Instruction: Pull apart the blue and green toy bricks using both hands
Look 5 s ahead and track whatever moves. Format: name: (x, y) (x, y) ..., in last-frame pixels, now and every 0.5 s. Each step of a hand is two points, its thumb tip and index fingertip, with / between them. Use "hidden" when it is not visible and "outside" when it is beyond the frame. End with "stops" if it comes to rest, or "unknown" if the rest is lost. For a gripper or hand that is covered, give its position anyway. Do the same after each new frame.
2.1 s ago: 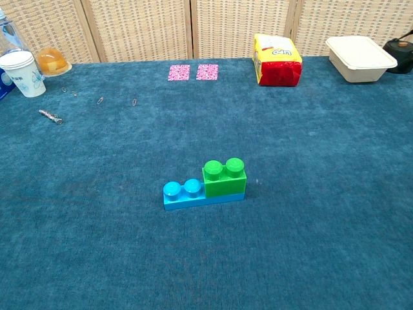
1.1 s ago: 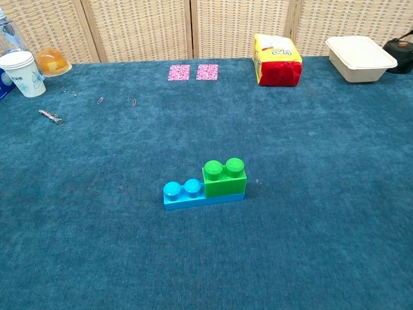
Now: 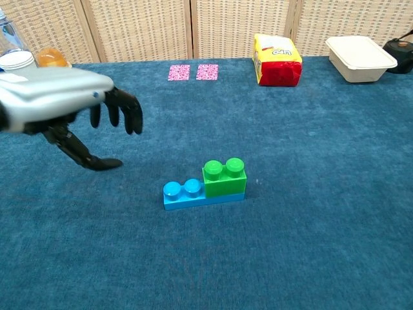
blue four-stud toy brick: (203, 194) (203, 194) (203, 193) (203, 189) (206, 182) (206, 182) (203, 183) (208, 148) (212, 109) (237, 113) (255, 130)
green two-stud toy brick: (224, 178) (224, 178) (224, 178) (224, 176) (225, 173) (223, 175) (223, 175) (230, 139) (235, 105) (260, 114) (285, 130)
left robot hand: (121, 163)/(138, 132) (155, 194)/(162, 163) (173, 198)/(176, 169) (185, 191)/(188, 162) (192, 185)/(195, 157) (194, 189)/(197, 164) (193, 189)/(197, 167) (195, 154)/(201, 130) (196, 111)/(209, 89) (219, 111)/(234, 93) (242, 126)/(254, 108)

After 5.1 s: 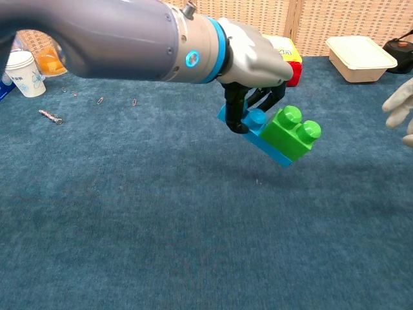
blue four-stud toy brick: (258, 133) (269, 134) (280, 132) (289, 128) (290, 128) (281, 131) (270, 133) (243, 110) (210, 99) (198, 106) (191, 134)
green two-stud toy brick: (290, 133) (302, 134) (313, 132) (323, 128) (325, 130) (328, 127) (332, 122) (344, 133) (337, 159) (329, 175) (329, 175)
left robot hand: (247, 130)/(258, 111) (260, 134)/(268, 114) (272, 133)/(278, 113) (283, 130)/(288, 109) (287, 130)/(291, 108) (278, 133)/(285, 111) (266, 136)/(276, 114) (239, 108)/(248, 87) (206, 95)/(214, 73) (193, 103)/(197, 80) (207, 115)/(204, 87)
right robot hand: (403, 139)/(384, 108) (365, 152)/(350, 122) (346, 146)/(331, 114) (333, 144)/(321, 109) (323, 143)/(321, 110) (324, 138)/(328, 106) (329, 133)/(336, 102) (343, 144)/(345, 112) (346, 157)/(336, 126) (355, 150)/(336, 120) (372, 133)/(353, 102)

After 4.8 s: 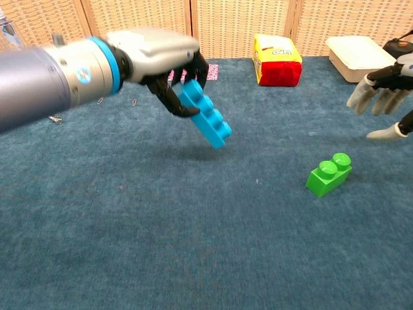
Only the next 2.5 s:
blue four-stud toy brick: (205, 114) (170, 165) (156, 139) stops
left robot hand: (198, 111)/(200, 88) (219, 120)/(210, 86) (145, 107)/(146, 56) (89, 110)/(92, 52) outside outside
right robot hand: (368, 136)/(349, 105) (379, 129)/(359, 98) (388, 123)/(370, 91) (402, 125)/(383, 90) outside outside

